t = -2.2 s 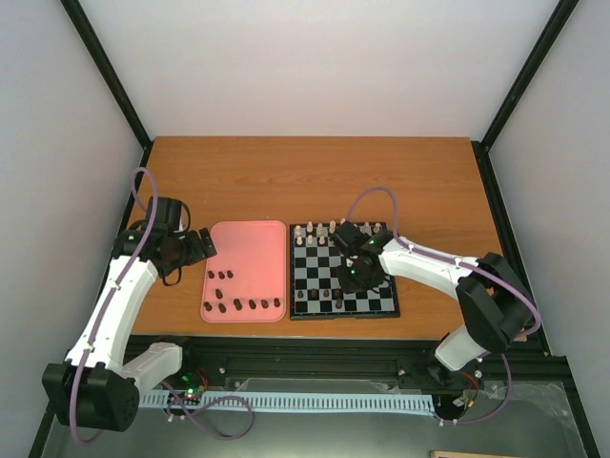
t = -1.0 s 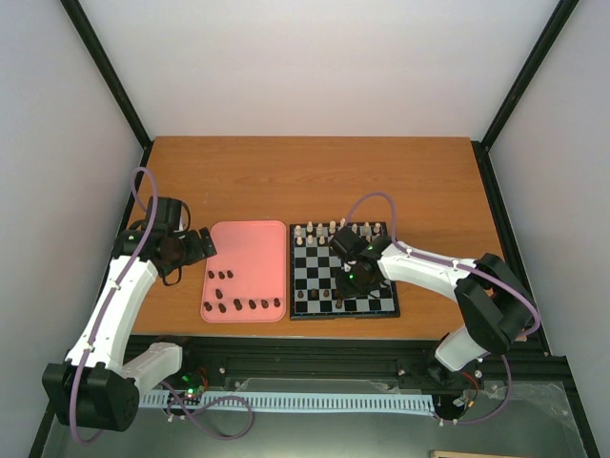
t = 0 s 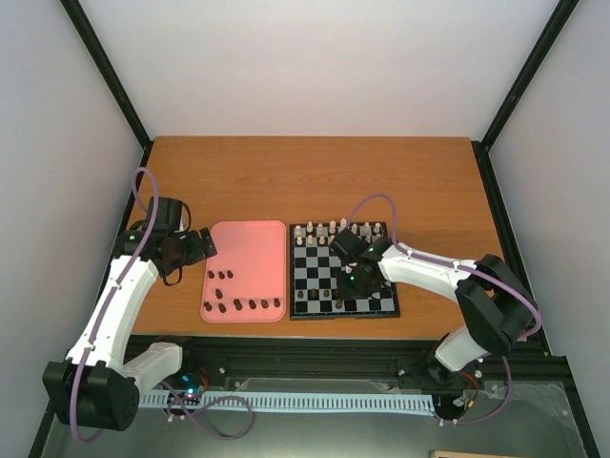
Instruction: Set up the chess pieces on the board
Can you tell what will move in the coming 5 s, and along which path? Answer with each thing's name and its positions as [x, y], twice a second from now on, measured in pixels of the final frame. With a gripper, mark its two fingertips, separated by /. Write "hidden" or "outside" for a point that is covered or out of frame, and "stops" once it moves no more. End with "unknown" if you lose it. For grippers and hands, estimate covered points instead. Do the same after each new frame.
robot's right gripper: [347, 294]/[352, 293] [348, 296]/[357, 295] [343, 286]/[353, 284] [326, 264]/[337, 262] [259, 270]/[270, 264] [231, 272]/[241, 267] [223, 272]/[233, 267] [226, 277]/[235, 273] [228, 275]/[231, 273] [242, 265]/[244, 264] [316, 260]/[318, 259]

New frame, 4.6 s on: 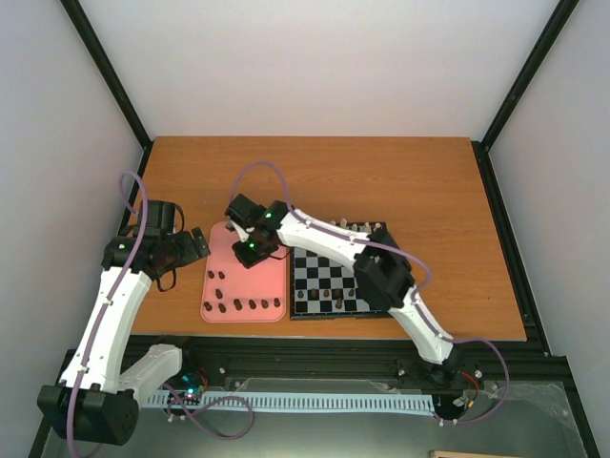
robot's right gripper: [245, 262]/[247, 261] [327, 263]/[330, 263] [359, 281]/[363, 281] [364, 291]/[367, 291] [362, 292]/[365, 292] [360, 292]/[365, 292] [357, 289]/[363, 289] [358, 291]/[366, 290] [355, 278]/[369, 277] [317, 244]/[330, 242] [251, 247]/[264, 244]

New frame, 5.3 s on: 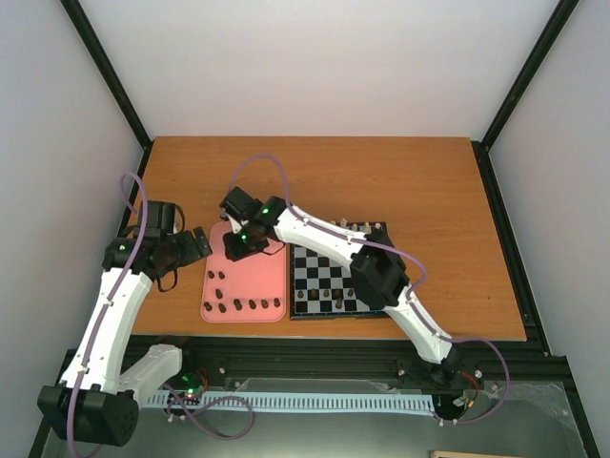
robot's right gripper: [227, 258]/[239, 253] [219, 271]/[231, 266] [218, 284]/[229, 279] [215, 280]/[224, 275] [220, 275]/[224, 274] [228, 273]/[231, 272] [257, 257]/[260, 256] [336, 257]/[339, 256] [373, 281]/[376, 281] [375, 289]/[378, 289] [373, 291]/[376, 291]

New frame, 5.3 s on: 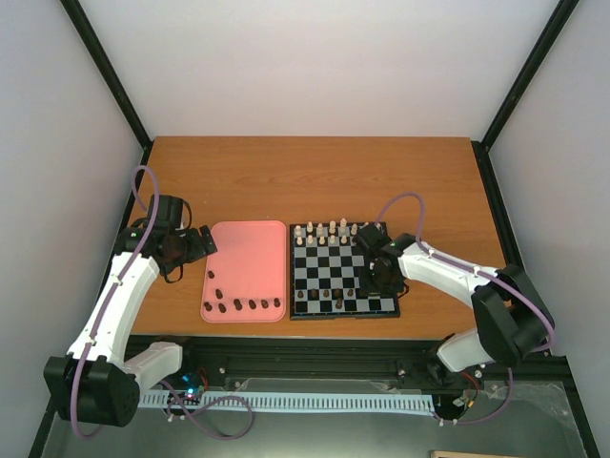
robot's left gripper: [177, 260]/[212, 244] [177, 260]/[212, 244] [176, 260]/[211, 244] [176, 260]/[210, 244] [165, 258]/[201, 241] [160, 265]/[196, 246] [158, 269]/[195, 250] [158, 269]/[195, 250] [159, 269]/[196, 250] [163, 269]/[199, 250] [170, 266]/[205, 248]
robot's right gripper: [372, 291]/[375, 291] [370, 291]/[379, 291] [365, 276]/[380, 275] [322, 241]/[335, 239] [236, 251]/[248, 247] [206, 276]/[216, 272] [204, 279]/[214, 275] [208, 276]/[212, 274] [220, 268]/[223, 266] [308, 243]/[311, 243] [373, 274]/[377, 274]

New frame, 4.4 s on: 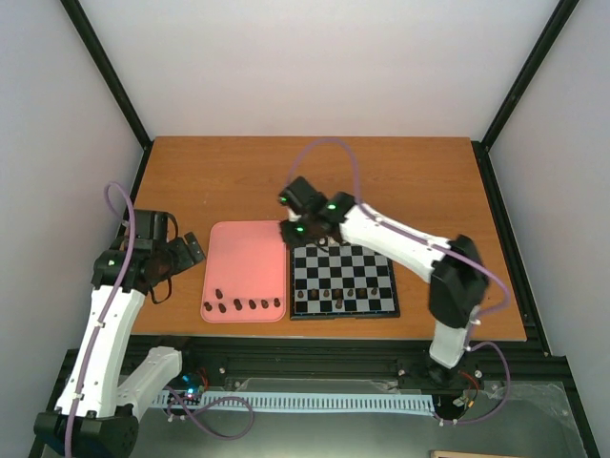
robot's right gripper: [287, 238]/[290, 238] [369, 271]/[373, 271] [385, 284]/[389, 284] [386, 291]/[389, 292] [385, 290]/[389, 290] [384, 290]/[390, 291] [383, 289]/[393, 290] [373, 249]/[385, 250] [302, 251]/[313, 248] [279, 293]/[288, 286] [273, 303]/[281, 296]

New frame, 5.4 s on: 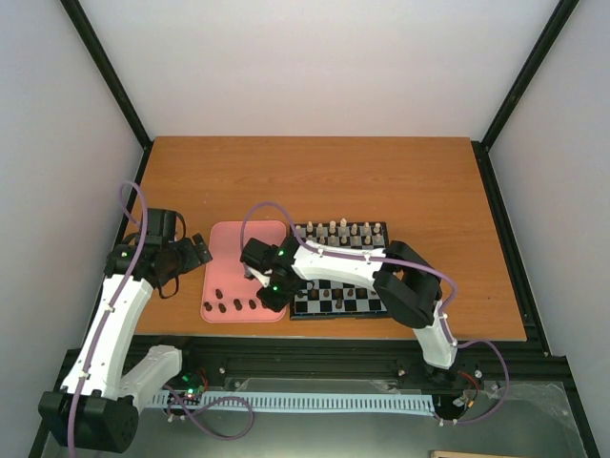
robot's right gripper: [271, 308]/[278, 301] [271, 303]/[276, 298] [272, 303]/[275, 299] [274, 299]/[276, 297] [291, 298]/[293, 296] [301, 308]/[304, 306] [299, 304]/[301, 302] [299, 305]/[302, 303] [296, 306]/[303, 299] [273, 289]/[281, 281] [262, 305]/[270, 297]

